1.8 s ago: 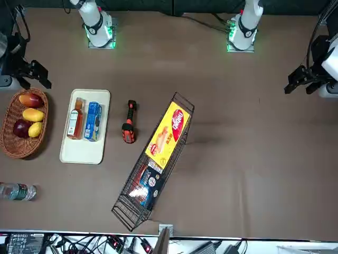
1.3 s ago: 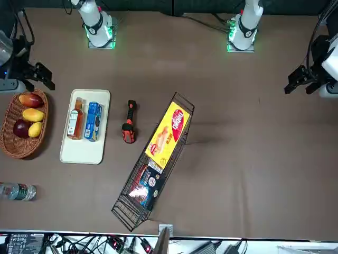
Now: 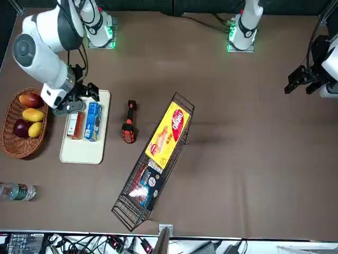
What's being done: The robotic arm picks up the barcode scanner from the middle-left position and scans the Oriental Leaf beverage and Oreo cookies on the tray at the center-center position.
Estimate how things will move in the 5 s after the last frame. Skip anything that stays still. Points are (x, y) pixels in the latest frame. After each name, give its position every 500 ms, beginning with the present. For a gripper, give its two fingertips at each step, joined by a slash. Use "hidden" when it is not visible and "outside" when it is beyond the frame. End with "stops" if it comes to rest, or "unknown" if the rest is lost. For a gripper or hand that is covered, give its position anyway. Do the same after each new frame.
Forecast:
left gripper: (98, 101)/(82, 103) (105, 103)/(90, 106) (111, 106)/(97, 108) (114, 108)/(100, 109) (115, 108)/(101, 110) (115, 109)/(102, 110) (116, 109)/(102, 111) (116, 110)/(104, 112) (117, 111)/(104, 112) (117, 112)/(105, 113) (118, 114)/(106, 115)

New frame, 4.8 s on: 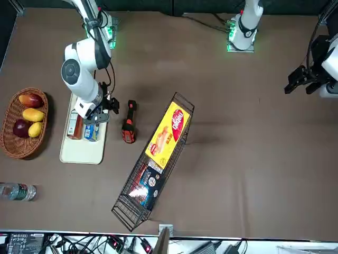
red and black barcode scanner: (129, 123) (129, 123) (129, 123) (129, 123) (129, 123) (129, 123) (130, 124) (130, 124) (128, 128) (116, 129) (94, 124)
left gripper: (118, 113)/(106, 114) (118, 114)/(107, 115) (119, 116)/(108, 116) (124, 116)/(112, 116) (132, 115)/(121, 115) (136, 115)/(125, 115) (135, 116)/(126, 116) (134, 117)/(127, 116) (133, 120)/(126, 119) (120, 120)/(114, 120) (99, 115)/(92, 115)

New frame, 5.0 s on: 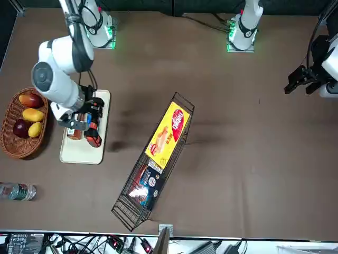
red and black barcode scanner: (94, 124) (86, 121) (79, 119) (74, 117) (63, 115) (61, 115) (63, 117) (86, 121) (107, 125) (120, 128) (125, 128)
left gripper: (99, 115)/(92, 115) (90, 112)/(82, 111) (83, 110)/(75, 109) (77, 108)/(69, 108) (66, 106)/(58, 106) (64, 106)/(55, 106) (65, 108)/(57, 109) (89, 113)/(82, 113) (111, 117)/(104, 117) (124, 120)/(117, 119) (129, 120)/(122, 120)

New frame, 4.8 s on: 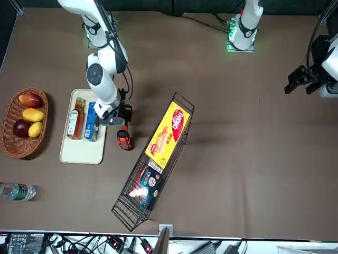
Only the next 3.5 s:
left gripper: (128, 121)/(122, 120) (129, 119)/(123, 119) (131, 119)/(122, 119) (133, 119)/(122, 119) (122, 120)/(107, 119) (88, 111)/(69, 113) (68, 103)/(47, 105) (52, 95)/(29, 97)

